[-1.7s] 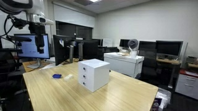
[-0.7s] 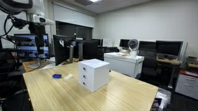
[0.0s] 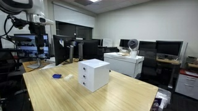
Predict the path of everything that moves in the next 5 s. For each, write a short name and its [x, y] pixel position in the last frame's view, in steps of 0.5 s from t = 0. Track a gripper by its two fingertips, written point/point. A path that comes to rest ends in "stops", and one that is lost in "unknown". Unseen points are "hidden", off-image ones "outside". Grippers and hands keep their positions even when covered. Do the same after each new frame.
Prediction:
gripper: [42, 53]/[40, 52] [48, 54]/[45, 52] [58, 57]/[53, 56] [66, 63]/[60, 61] [75, 67]/[69, 64] [76, 67]/[69, 65] [81, 69]/[73, 67] [83, 74]/[75, 70] [87, 72]/[81, 69] [85, 73]/[82, 71] [84, 72]/[83, 72]

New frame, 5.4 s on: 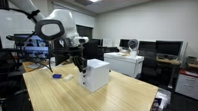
white drawer cabinet: [94, 75] [94, 75] [94, 75] [94, 75] [93, 75] [92, 75] [91, 75] stops
white drawer with black knob: [93, 67] [93, 67] [93, 67] [92, 67] [88, 68] [85, 69] [82, 69] [80, 70] [78, 71] stops
gripper: [84, 73]/[82, 72] [86, 72]/[82, 71] [85, 71]/[84, 71] [84, 72]/[82, 71] [79, 72]/[78, 71] [73, 74]/[72, 73] [69, 75]/[68, 75] [67, 76]/[65, 75] [66, 75]/[64, 74] [64, 76]/[60, 73] [65, 69]/[59, 66]

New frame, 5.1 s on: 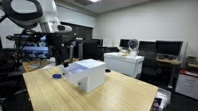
gripper: [66, 67]/[60, 65] [71, 68]/[68, 67] [72, 71]/[72, 71] [71, 72]/[71, 72] [69, 73]/[69, 73] [69, 72]/[69, 72] [75, 63]/[75, 63] [70, 60]/[70, 60] [67, 64]/[64, 63] [67, 68]/[61, 65] [65, 70]/[57, 67]

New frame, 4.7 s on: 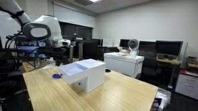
blue toy block: [57, 76] [57, 76] [57, 76] [56, 76] [55, 76] [55, 77] [56, 77] hidden hidden hidden [70, 59]
gripper: [66, 69]/[59, 66] [64, 70]/[55, 68] [59, 71]/[49, 70] [59, 73]/[49, 72] [60, 75]/[50, 75] [61, 77]/[51, 77] [62, 77]/[55, 78] [70, 78]/[63, 78] [74, 79]/[68, 78] [71, 68]/[67, 67] [75, 58]/[72, 58]

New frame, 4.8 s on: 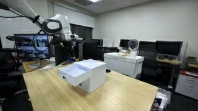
blue toy block: [70, 60] [70, 58] [71, 57] [71, 59] [71, 64] [72, 73] [72, 75] stops
gripper: [74, 62]/[70, 61] [76, 55]/[74, 54] [77, 55]/[75, 54] [75, 63]/[73, 61] [75, 68]/[72, 65] [76, 72]/[71, 67] [80, 62]/[74, 59] [76, 58]/[69, 55] [72, 64]/[66, 62] [72, 70]/[66, 68] [73, 75]/[67, 72]

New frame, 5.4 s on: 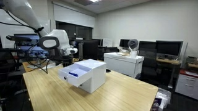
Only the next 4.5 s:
gripper: [74, 75]/[68, 72] [76, 75]/[71, 72] [76, 77]/[71, 73] [77, 78]/[73, 75] [77, 77]/[76, 77] [80, 74]/[77, 73] [73, 75]/[69, 72] [72, 77]/[67, 74] [73, 76]/[66, 73] [74, 78]/[67, 75]

